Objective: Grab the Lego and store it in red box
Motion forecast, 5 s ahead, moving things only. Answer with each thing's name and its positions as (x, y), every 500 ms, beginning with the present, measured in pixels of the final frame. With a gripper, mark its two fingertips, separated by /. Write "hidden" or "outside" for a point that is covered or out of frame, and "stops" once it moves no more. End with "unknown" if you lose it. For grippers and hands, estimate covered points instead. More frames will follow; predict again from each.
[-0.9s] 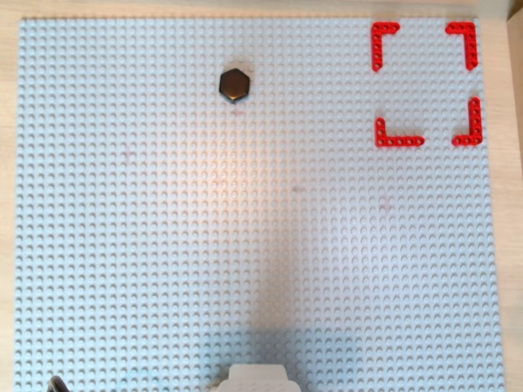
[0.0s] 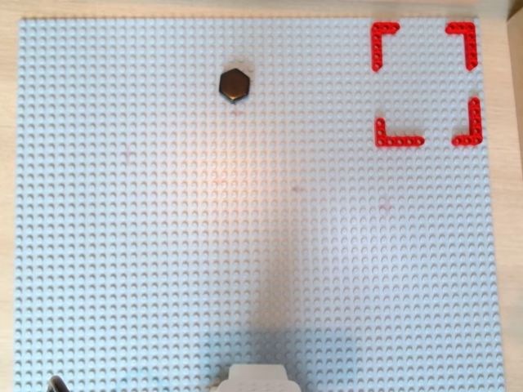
robot gripper: outside outside outside outside outside outside outside (187, 161)/(165, 172) (216, 117)/(189, 126) (240, 82)/(209, 90) (248, 81)/(219, 88)

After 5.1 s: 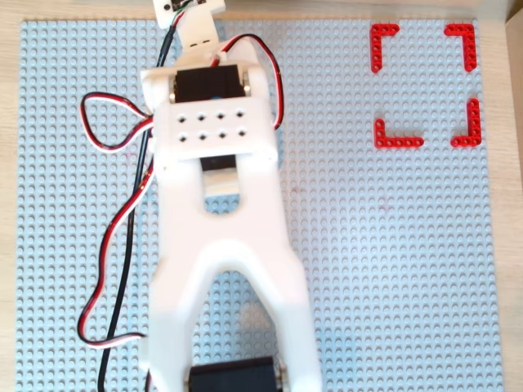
robot gripper: (250, 81)/(221, 88) (248, 82)/(222, 88) (270, 82)/(246, 87) (308, 82)/(283, 84) (345, 82)/(321, 82) (404, 101)/(380, 95) outside outside outside outside outside

